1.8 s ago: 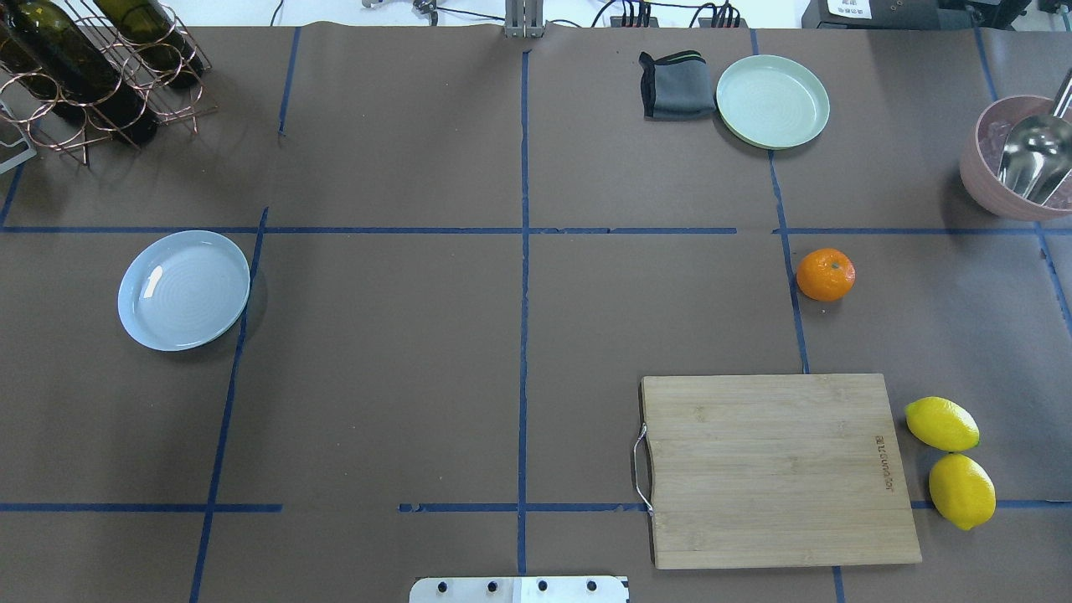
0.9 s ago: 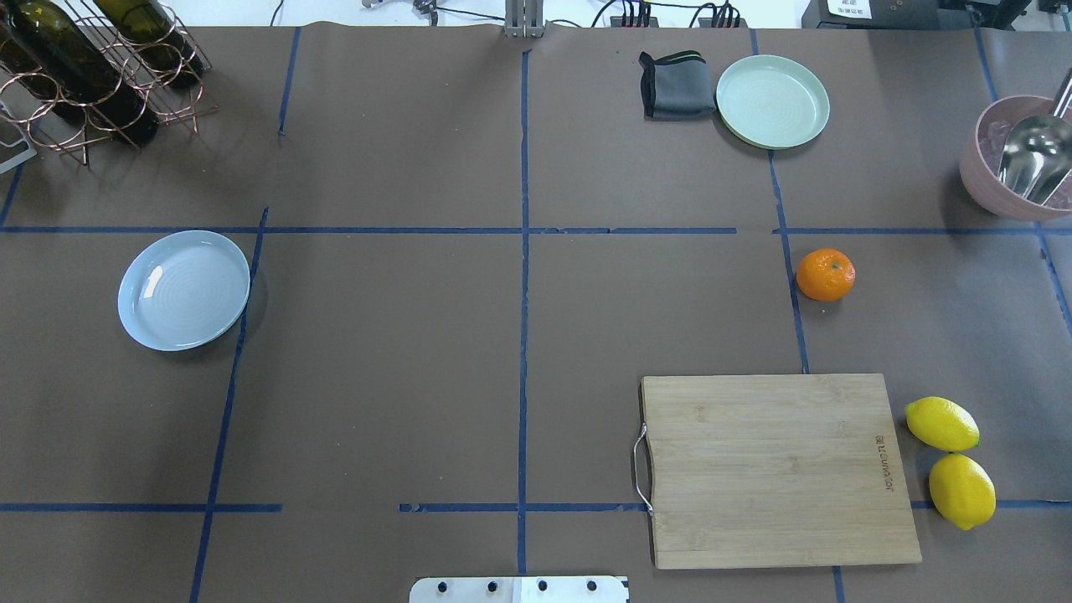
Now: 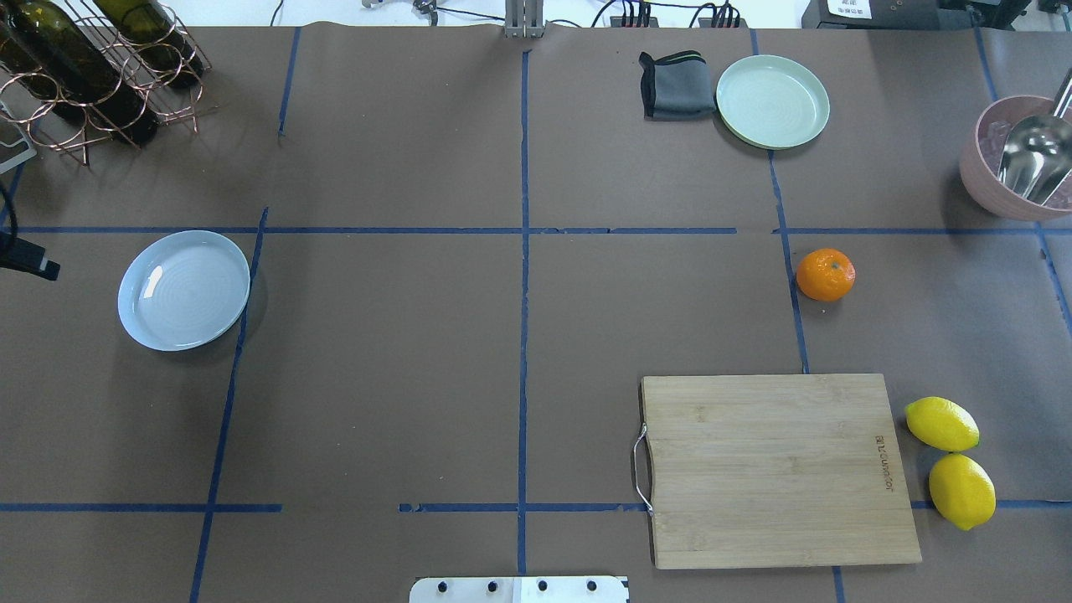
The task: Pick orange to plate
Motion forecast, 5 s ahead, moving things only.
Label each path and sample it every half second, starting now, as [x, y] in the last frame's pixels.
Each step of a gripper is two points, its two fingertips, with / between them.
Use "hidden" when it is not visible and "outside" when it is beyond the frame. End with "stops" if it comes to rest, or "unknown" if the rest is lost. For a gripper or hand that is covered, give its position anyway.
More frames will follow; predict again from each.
light blue plate: [184, 290] [184, 290] [184, 290] [189, 301] [244, 295] [389, 303] [518, 321] stops
robot's left gripper: outside/[51, 273] [67, 284]/[124, 288] [96, 301]/[143, 306] [121, 304]/[145, 307] [181, 289]/[183, 289] [328, 273]/[330, 273] [455, 319]/[456, 319] [462, 324]/[465, 324] [461, 311]/[503, 306] [459, 307]/[513, 298] [454, 307]/[508, 298]
robot's right gripper: outside outside outside outside outside outside outside outside [995, 259]/[1052, 253] [873, 271]/[935, 276] [814, 273]/[874, 276]

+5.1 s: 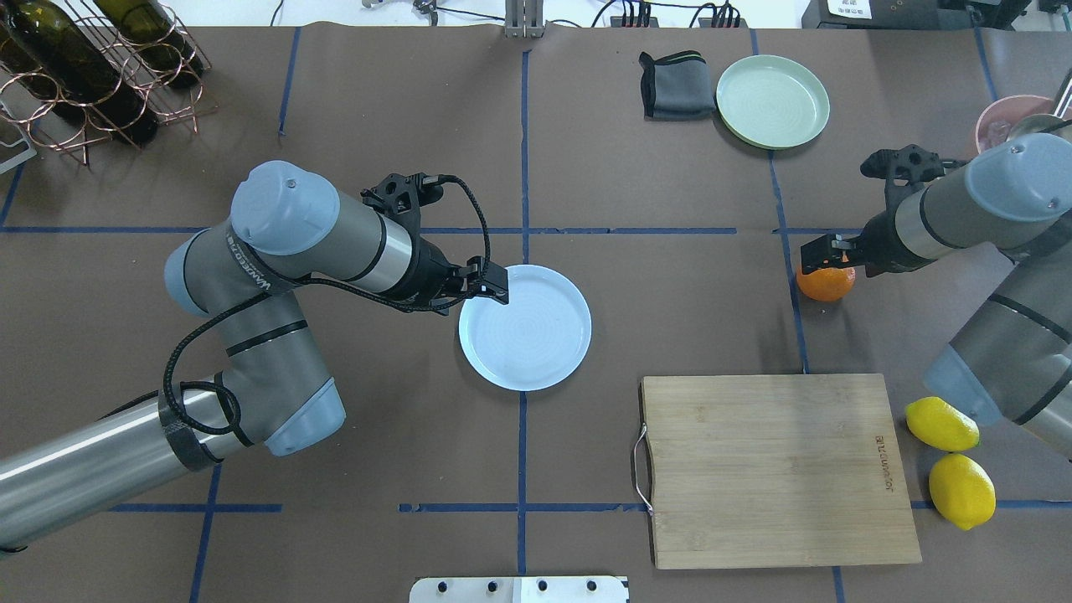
orange: [824, 275] [827, 275] [825, 276] [782, 261] [728, 249] [600, 283] [528, 303] [526, 315] stops
robot's left gripper: [451, 308]/[506, 298] [448, 309]/[503, 299] [448, 306]/[504, 296] [448, 304]/[505, 294] [420, 296]/[476, 286] [334, 275]/[389, 268] [288, 276]/[343, 271] [285, 276]/[340, 271] [285, 273]/[339, 268] [195, 235]/[250, 244] outside/[40, 211]
robot's right gripper: [806, 271]/[864, 274] [796, 275]/[853, 277] [796, 280]/[853, 281] [793, 280]/[840, 280] [702, 252]/[749, 257] [555, 286]/[604, 296] [504, 303]/[553, 313] [502, 316]/[552, 325] [501, 301]/[562, 312] [684, 251]/[748, 266] [969, 237]/[1030, 228]

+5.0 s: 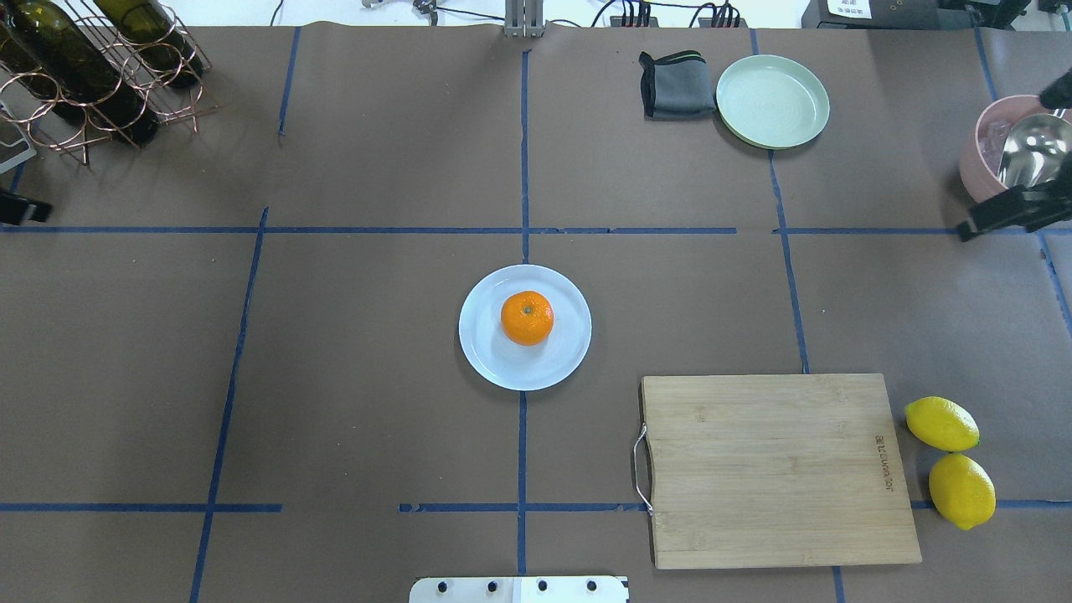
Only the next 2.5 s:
robot's left gripper: [0, 184]/[57, 214] outside outside outside outside outside
robot's right gripper: [953, 237]/[1014, 229] outside outside outside outside outside

